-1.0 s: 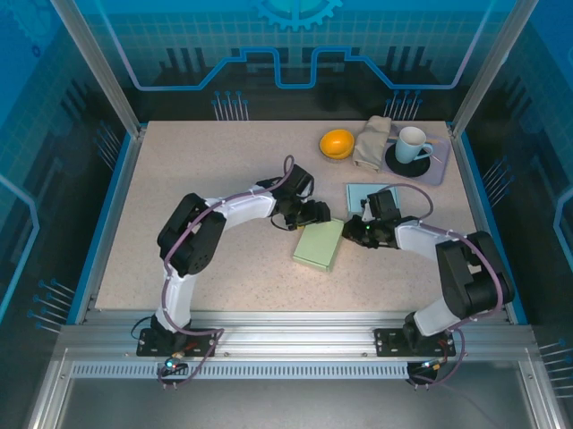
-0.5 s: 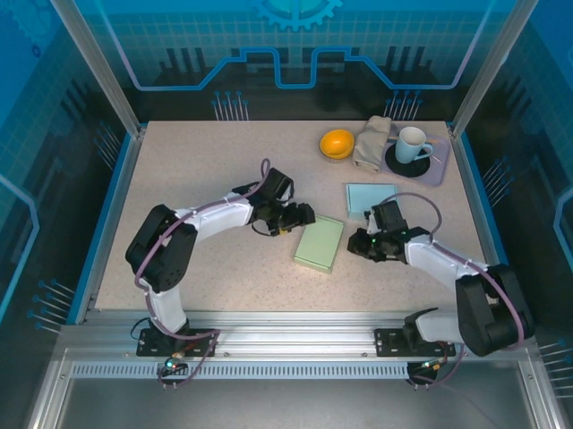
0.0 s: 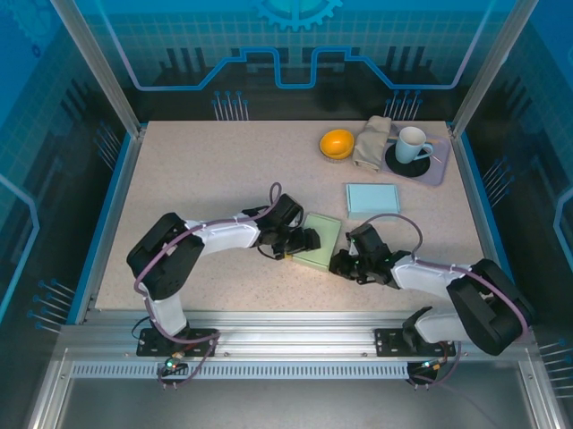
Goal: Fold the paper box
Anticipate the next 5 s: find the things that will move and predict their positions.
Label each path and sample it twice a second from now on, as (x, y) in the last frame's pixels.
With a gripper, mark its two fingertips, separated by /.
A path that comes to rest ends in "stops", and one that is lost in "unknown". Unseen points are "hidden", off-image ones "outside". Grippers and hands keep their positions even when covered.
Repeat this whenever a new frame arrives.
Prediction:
green paper box: (317, 242) (314, 241) (312, 239) (312, 239) (312, 233) (310, 218) (307, 204) stops
robot's left gripper: (296, 255)/(317, 249) (293, 250)/(313, 243) (286, 238)/(308, 229) (257, 231)/(280, 219) (285, 250)/(302, 240) (284, 220)/(298, 211) (282, 203)/(298, 195) (254, 178)/(281, 166) (174, 214)/(206, 205) (159, 219)/(190, 208) (178, 204)/(208, 199)
robot's right gripper: (329, 267)/(331, 267) (323, 264)/(324, 265) (316, 262)/(319, 263) (322, 250)/(340, 247) (327, 229)/(344, 226) (322, 217)/(335, 217) (318, 205)/(333, 206) (326, 188)/(346, 186) (396, 208)/(427, 214) (391, 202)/(422, 207) (377, 197)/(407, 195)

